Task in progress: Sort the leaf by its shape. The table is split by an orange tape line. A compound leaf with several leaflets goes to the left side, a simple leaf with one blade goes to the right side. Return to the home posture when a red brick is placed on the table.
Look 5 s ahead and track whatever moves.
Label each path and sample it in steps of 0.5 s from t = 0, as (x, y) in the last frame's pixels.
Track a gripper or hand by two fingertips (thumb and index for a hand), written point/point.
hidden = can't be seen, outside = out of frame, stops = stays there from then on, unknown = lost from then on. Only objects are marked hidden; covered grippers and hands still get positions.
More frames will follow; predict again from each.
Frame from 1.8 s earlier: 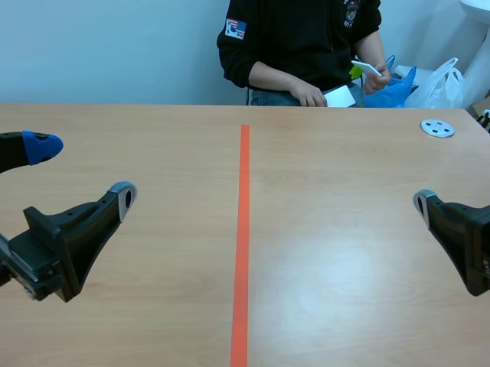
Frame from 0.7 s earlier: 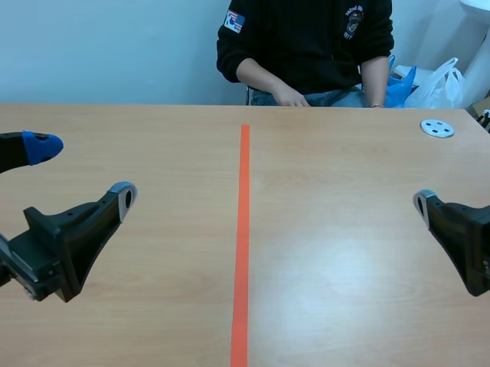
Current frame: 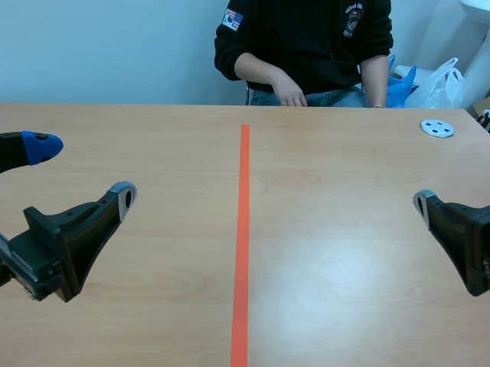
large white card with grass sprig: hidden (260, 112) (250, 165) (239, 218) (239, 218) (239, 218) (239, 218) (240, 218) (243, 216) (247, 215) (271, 197)
hand on the left: (305, 104)/(299, 108) (256, 131)/(243, 148) (269, 168)/(222, 181) (283, 205)/(201, 214) (283, 149)/(242, 156) (284, 105)/(276, 110) stops
robot's left gripper: (53, 144)/(120, 181) (53, 144)/(120, 181) (53, 144)/(120, 181) (53, 144)/(120, 181) (53, 144)/(120, 181) (53, 146)/(122, 181) (22, 127)/(95, 161) stops
robot's right gripper: (422, 202)/outside (422, 202)/outside (422, 203)/outside (416, 212)/(484, 168) (407, 229)/(453, 187) (358, 203)/(391, 166) (284, 206)/(310, 168) (247, 238)/(273, 203) (227, 245)/(242, 222) (238, 226)/(240, 224) (267, 204)/(270, 202)

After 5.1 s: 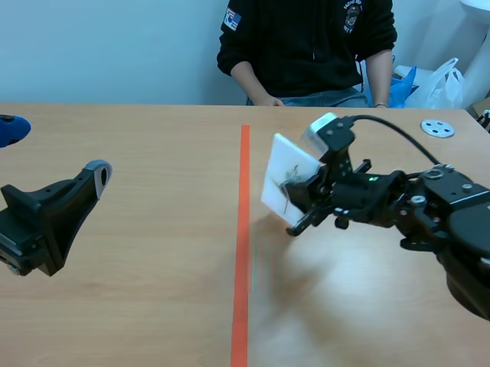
large white card with grass sprig: (291, 180) (434, 182) hidden hidden hidden hidden hidden hidden hidden hidden hidden
white card with oval leaflets: hidden hidden hidden hidden hidden hidden hidden hidden hidden (333, 80) (260, 131)
hand on the left: (283, 105)/(276, 110) (283, 105)/(276, 110) (283, 105)/(276, 110) (283, 105)/(276, 110) (283, 105)/(276, 110) (283, 105)/(276, 110) (283, 105)/(276, 110) (284, 105)/(276, 110) (295, 97)/(291, 103) (313, 84)/(316, 93) (256, 139)/(243, 154)
hand on the right: (377, 115)/(381, 122) (377, 115)/(381, 122) (377, 115)/(381, 122) (377, 115)/(381, 122) (377, 115)/(381, 122) (377, 115)/(381, 122) (377, 115)/(381, 122) (374, 111)/(379, 119) (372, 110)/(378, 117) (371, 109)/(376, 117) (362, 112)/(367, 120)
robot's right gripper: (285, 189)/(288, 187) (423, 189)/(426, 189) outside outside outside outside outside outside (439, 159)/outside (432, 152)/outside (432, 152)/outside

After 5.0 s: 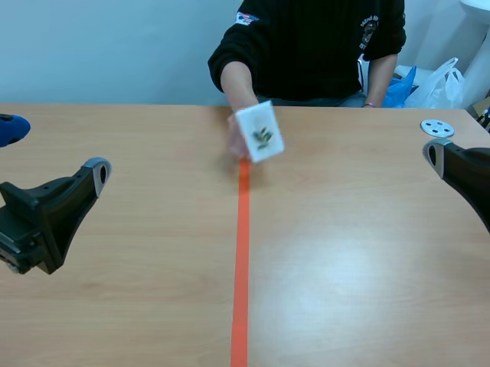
white card with oval leaflets: (260, 131) (245, 206) (240, 236) (240, 236) (240, 236) (240, 236) (240, 236) (240, 236) (240, 237) (254, 221) (364, 198)
hand on the left: (256, 139)/(243, 154) (253, 199)/(229, 215) (261, 182)/(240, 194) (278, 114)/(268, 120) (292, 100)/(289, 106) (295, 99)/(293, 106) stops
hand on the right: (362, 112)/(367, 120) outside outside (338, 102)/(342, 108) (358, 93)/(364, 101) (376, 92)/(383, 98) (392, 94)/(401, 97) (409, 96)/(419, 95) (406, 100)/(421, 94) (404, 102)/(420, 98) (403, 102)/(419, 99)
robot's right gripper: (432, 152)/outside (432, 152)/outside (432, 153)/outside (433, 170)/(484, 128) (371, 216)/(402, 180) (299, 233)/(323, 198) (237, 252)/(261, 220) (218, 250)/(239, 224) (234, 241)/(236, 239) (242, 230)/(244, 228) (359, 189)/(362, 189)

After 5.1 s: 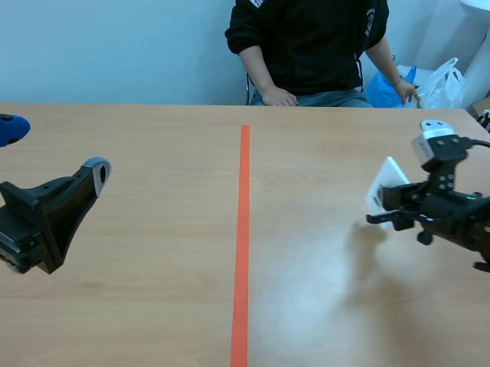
white card with oval leaflets: (390, 193) (475, 223) (462, 236) stops
white card with star-shaped maple leaf: hidden hidden hidden hidden (407, 86) hidden hidden (306, 107) (252, 143) (239, 224) (239, 224)
hand on the left: (297, 99)/(295, 106) (297, 99)/(295, 106) (297, 99)/(295, 106) (305, 99)/(303, 106) (324, 99)/(320, 106) (319, 106)/(312, 109) (313, 106)/(307, 111) (296, 108)/(290, 115) (252, 146)/(237, 160) (266, 187)/(244, 196) (322, 33)/(323, 36)
hand on the right: (403, 102)/(419, 99) (388, 108)/(395, 110) (395, 113)/(403, 115) outside (390, 82)/(405, 84) (325, 104)/(335, 109) (340, 105)/(346, 110) (358, 103)/(367, 110) (361, 110)/(368, 116) stops
robot's right gripper: (388, 196)/(391, 195) (467, 223)/(471, 223) (457, 222)/(472, 223) (449, 221)/(480, 223) outside outside outside (457, 110)/outside stops

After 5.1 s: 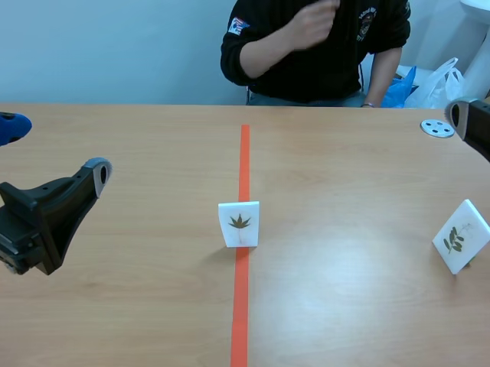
white card with star-shaped maple leaf: (239, 224) (239, 224) (239, 224) (239, 224) (239, 224) (239, 224) (238, 222) (237, 220) (237, 219) (192, 191) (136, 158)
hand on the left: (334, 2)/(338, 4) (308, 0)/(313, 0) (299, 42)/(300, 45) (289, 85)/(286, 90) (287, 102)/(283, 108) stops
hand on the right: (361, 112)/(368, 119) (361, 109)/(369, 115) (366, 106)/(373, 112) (371, 103)/(376, 108) (378, 110)/(386, 114) (387, 113)/(395, 116) (385, 114)/(392, 118) (383, 115)/(391, 120) (376, 114)/(383, 119) (375, 111)/(383, 116) (376, 108)/(384, 112)
robot's left gripper: (20, 123)/(93, 157) (29, 145)/(94, 181) (93, 182)/(135, 223) (145, 205)/(175, 247) (204, 205)/(233, 243) (219, 208)/(251, 241) (228, 214)/(243, 229) (234, 221)/(237, 224) (236, 221)/(237, 222) (227, 200)/(228, 201) (131, 161)/(132, 162)
robot's right gripper: (455, 112)/outside (456, 113)/outside (455, 116)/outside (455, 116)/outside (455, 119)/outside (455, 120)/outside (456, 122)/outside stops

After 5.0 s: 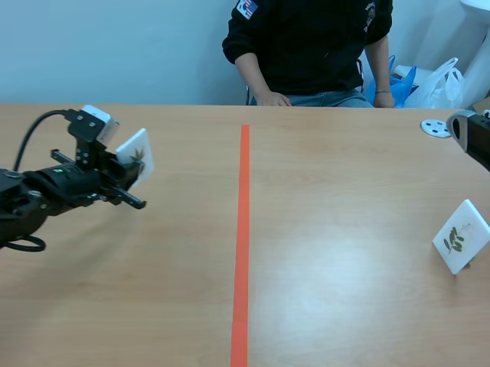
white card with star-shaped maple leaf: (136, 158) (92, 175) (59, 197) (44, 207) (41, 209) (41, 209) (41, 209) hidden hidden hidden hidden
white card with broad three-lobed leaf: hidden hidden (394, 106) (394, 106) (394, 106) (388, 97) (377, 78) (337, 82) (257, 145) (240, 214) (242, 216)
hand on the left: (290, 102)/(286, 108) (288, 101)/(284, 107) (284, 100)/(281, 107) (283, 100)/(279, 106) (283, 100)/(279, 106) (300, 94)/(296, 101) (335, 80)/(333, 88) (329, 84)/(324, 92) (257, 147)/(241, 157) (254, 200)/(226, 197) (267, 201)/(218, 190)
hand on the right: (376, 108)/(384, 112) (382, 104)/(391, 108) (388, 101)/(397, 105) (391, 100)/(400, 104) (389, 100)/(399, 104) (386, 90)/(396, 94) (378, 68)/(387, 74) (355, 69)/(363, 78) (360, 109)/(368, 114) (363, 112)/(370, 117) (363, 112)/(370, 117)
robot's left gripper: (131, 161)/(132, 162) (61, 180)/(63, 181) (45, 195)/(46, 195) (39, 208)/(45, 210) (14, 196)/(67, 216) outside/(42, 167) (20, 110)/(93, 145) (19, 94)/(98, 131) stops

